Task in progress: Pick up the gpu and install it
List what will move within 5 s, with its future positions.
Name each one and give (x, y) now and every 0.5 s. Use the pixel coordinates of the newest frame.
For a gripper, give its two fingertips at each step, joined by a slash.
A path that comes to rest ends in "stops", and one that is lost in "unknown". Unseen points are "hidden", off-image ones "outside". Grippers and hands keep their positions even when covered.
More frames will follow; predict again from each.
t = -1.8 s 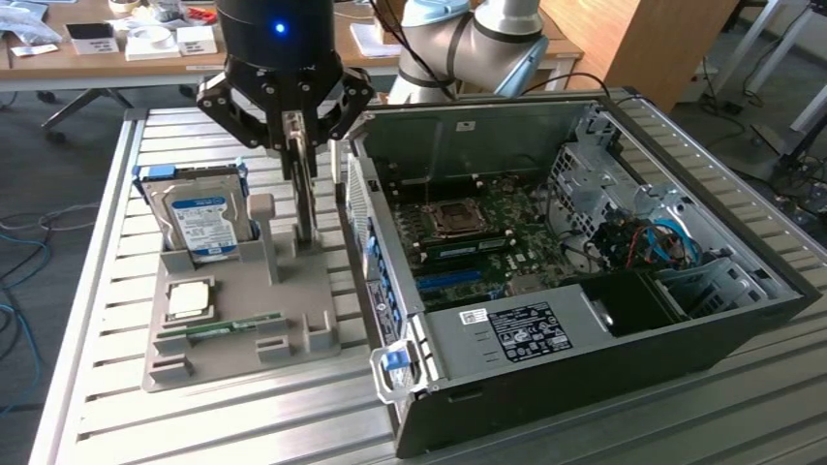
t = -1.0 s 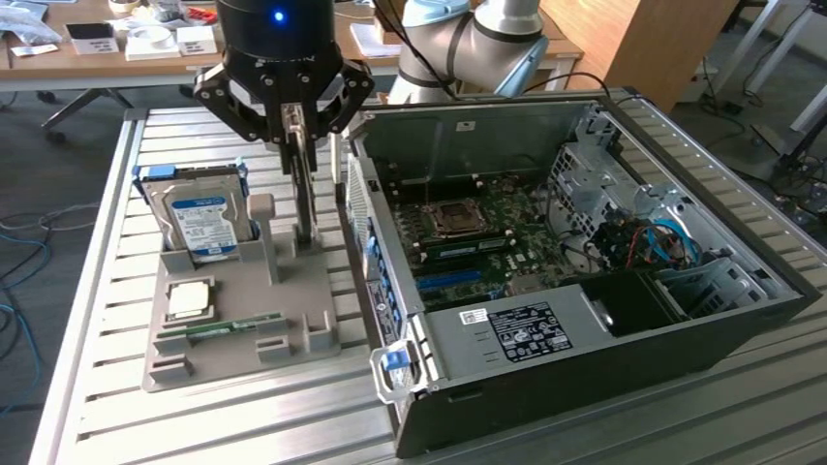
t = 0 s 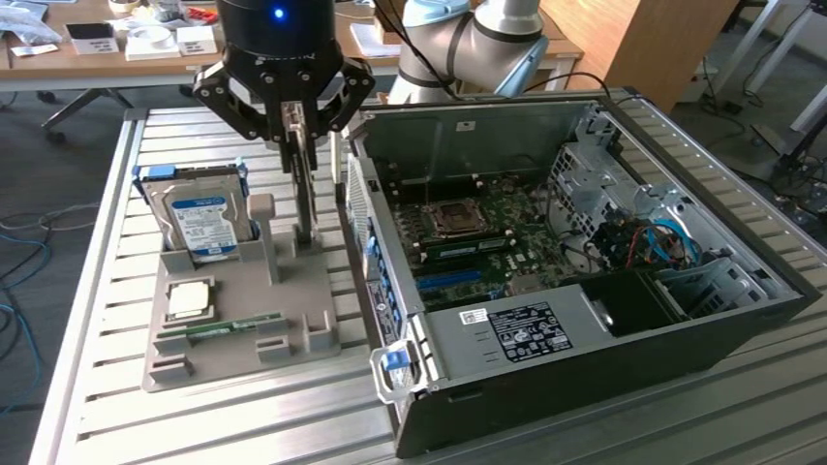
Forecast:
graphics card: (301, 171) (304, 169) (306, 168) (311, 166) (317, 165) (325, 164) (333, 163) (340, 163) (348, 163) (356, 162) (364, 161)
gripper: (309, 167)/(290, 169) (311, 167)/(292, 169) (313, 166)/(294, 168) (317, 165)/(298, 167) (322, 164)/(304, 166) (330, 163)/(311, 165) (337, 162)/(319, 164) (344, 160)/(326, 163) (351, 159)/(333, 161) (359, 158)/(341, 160) (366, 157)/(349, 159)

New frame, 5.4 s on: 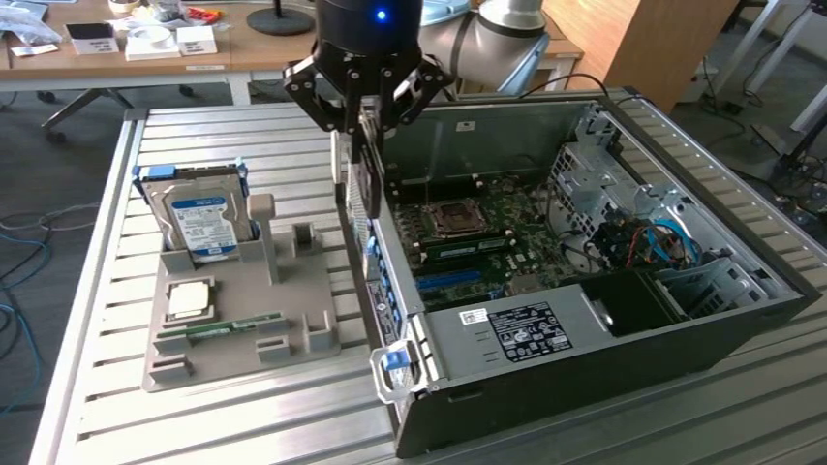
graphics card: (371, 160) (379, 159) (388, 158) (397, 157) (405, 156) (414, 155) (423, 154) (432, 154) (440, 153) (448, 152) (457, 151)
gripper: (372, 156)/(355, 158) (381, 154)/(364, 156) (389, 153)/(372, 155) (397, 152)/(381, 154) (407, 151)/(390, 152) (416, 149)/(399, 151) (425, 148)/(409, 150) (434, 147)/(418, 149) (443, 146)/(427, 147) (451, 144)/(436, 146) (460, 143)/(445, 145)

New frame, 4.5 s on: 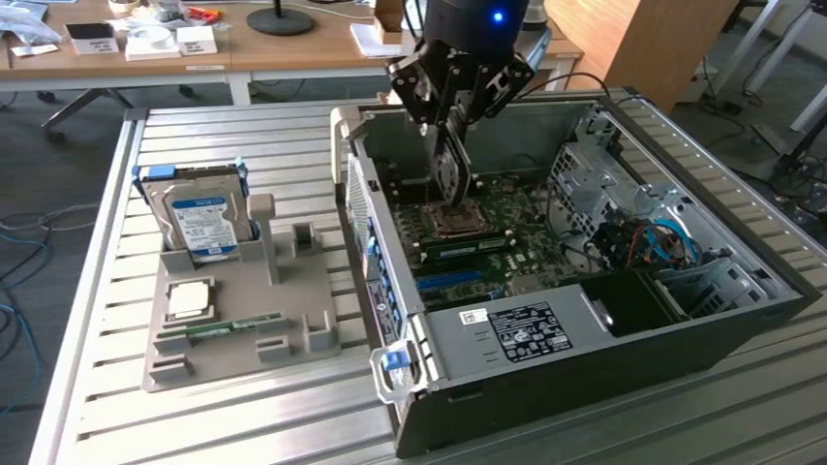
graphics card: (448, 152) (457, 151) (465, 151) (473, 150) (482, 149) (489, 148) (496, 147) (503, 147) (508, 146) stops
gripper: (451, 144)/(436, 146) (460, 143)/(445, 145) (469, 142)/(454, 144) (478, 141)/(462, 142) (486, 140)/(471, 141) (494, 138)/(479, 140) (501, 137)/(486, 139) (508, 137)/(493, 138) (515, 136)/(500, 137) stops

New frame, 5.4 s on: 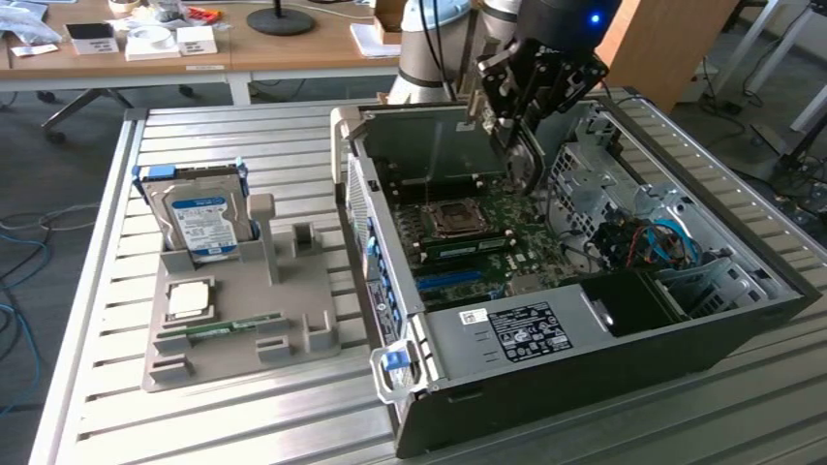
graphics card: (516, 145) (526, 144) (537, 142) (547, 141) (556, 139) (566, 138) (575, 137) (581, 135) (585, 134) stops
gripper: (522, 135)/(508, 136) (533, 133)/(519, 135) (545, 132)/(531, 134) (556, 131)/(542, 132) (567, 129)/(554, 131) (577, 128)/(564, 130) (587, 127)/(574, 128) (594, 126)/(581, 127) (599, 125)/(586, 127) (599, 125)/(586, 127) (605, 125)/(592, 126)

